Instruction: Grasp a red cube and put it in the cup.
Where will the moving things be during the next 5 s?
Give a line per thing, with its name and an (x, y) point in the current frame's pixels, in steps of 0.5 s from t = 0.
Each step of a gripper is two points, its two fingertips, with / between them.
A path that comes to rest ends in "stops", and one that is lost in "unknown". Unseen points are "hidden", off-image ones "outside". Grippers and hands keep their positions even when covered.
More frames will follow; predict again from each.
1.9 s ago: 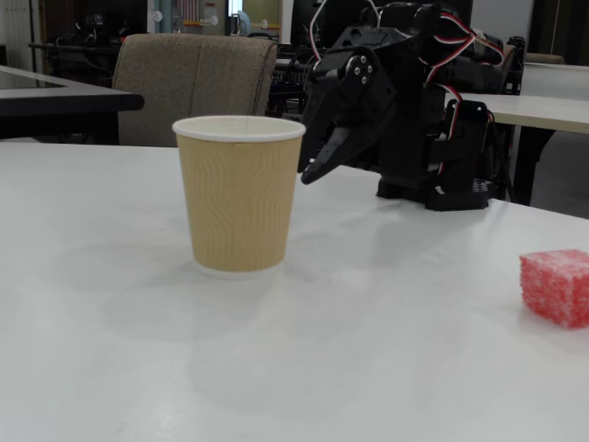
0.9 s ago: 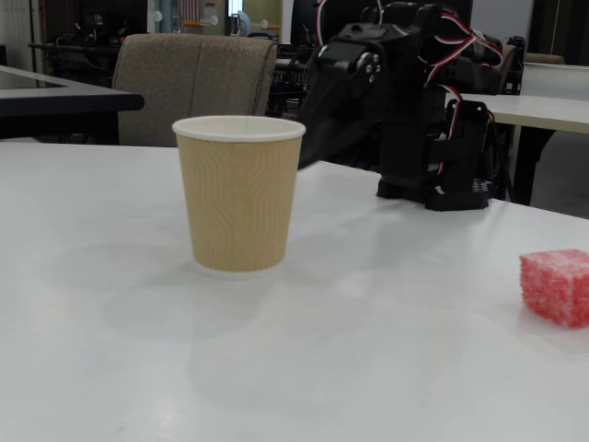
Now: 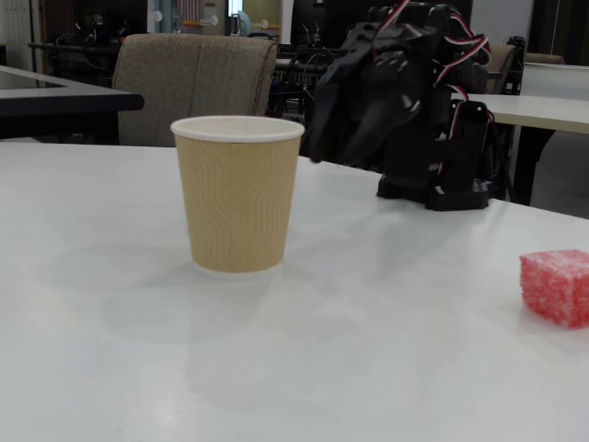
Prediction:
gripper: (312, 186)/(328, 189) (418, 166)/(443, 168) (487, 171)/(514, 171) (540, 186)/(566, 185) (550, 203)/(582, 201) (573, 222)/outside (587, 260)/outside (564, 242)/outside (557, 242)/outside (579, 251)/outside (579, 268)/outside

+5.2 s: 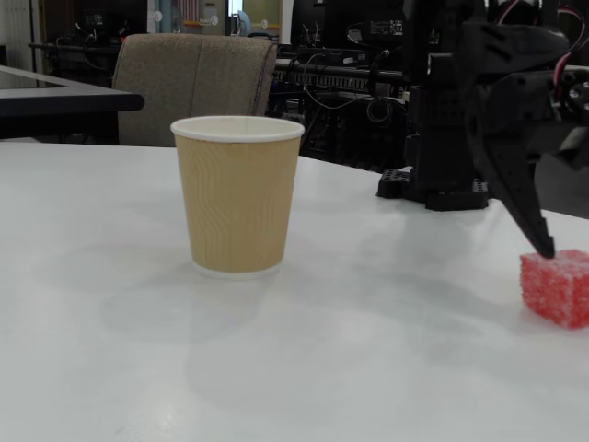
red foam cube: (563, 287) (564, 287) (564, 287) (583, 292) (587, 294) (587, 294) (581, 294) (574, 294) (564, 295) (542, 298) (551, 303)
gripper: (561, 271)/outside (545, 293)/outside (534, 304)/outside (544, 305)/outside (551, 297)/outside (541, 303)/outside (543, 302)/outside (515, 305)/outside (500, 313)/(574, 316) (499, 313)/(539, 315) (526, 310)/outside

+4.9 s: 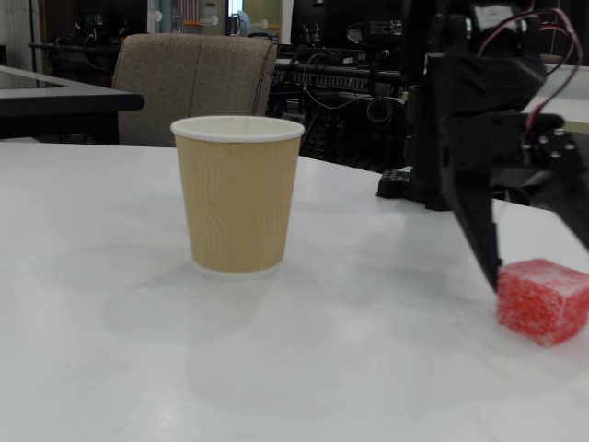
red foam cube: (545, 301) (573, 311) (578, 321) (581, 323) (582, 324) (584, 327) (584, 328) (569, 331) (550, 324) (513, 219) (447, 137)
gripper: (508, 313)/(582, 316) (562, 299)/outside (550, 310)/outside (538, 319)/outside (551, 325)/outside (560, 342)/outside (543, 362)/outside (538, 368)/outside (528, 362)/(576, 364) (481, 254)/(529, 256) (420, 151)/(466, 154)

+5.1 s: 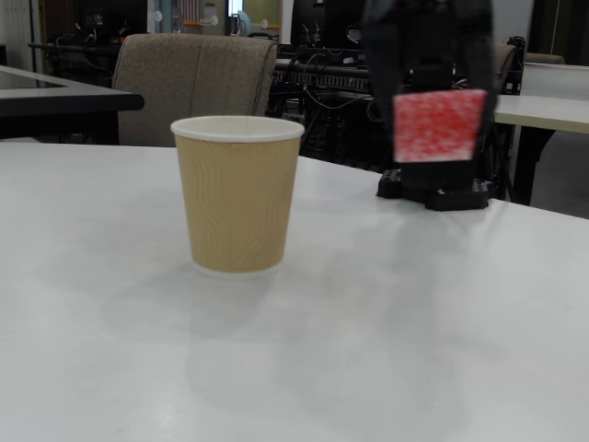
red foam cube: (438, 126) (366, 111) (340, 96) (318, 81) (305, 71) (278, 68) (274, 77) (270, 74) (264, 71) hidden hidden
gripper: (405, 144)/(450, 147) (328, 128)/(369, 131) (314, 112)/(351, 115) (283, 94)/(316, 97) (268, 83)/(300, 85) (237, 77)/(269, 80) (238, 91)/(266, 94) (229, 97)/(255, 100) (222, 70)/(255, 72) (230, 74)/(272, 77) (256, 88)/(265, 88)

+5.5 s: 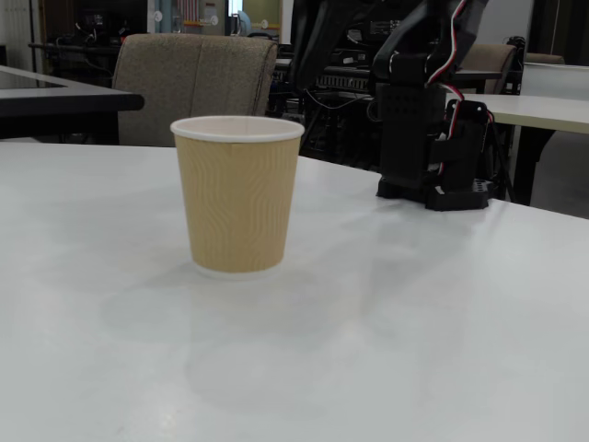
gripper: (290, 96)/(290, 96) (298, 144)/(298, 144) (322, 173)/(322, 173) (341, 190)/(341, 190) (352, 210)/(352, 210) (350, 217)/(350, 217) (345, 218)/(345, 218) (323, 215)/(323, 215) (315, 210)/(315, 210) (314, 203)/(314, 202) (313, 202)/(313, 202)

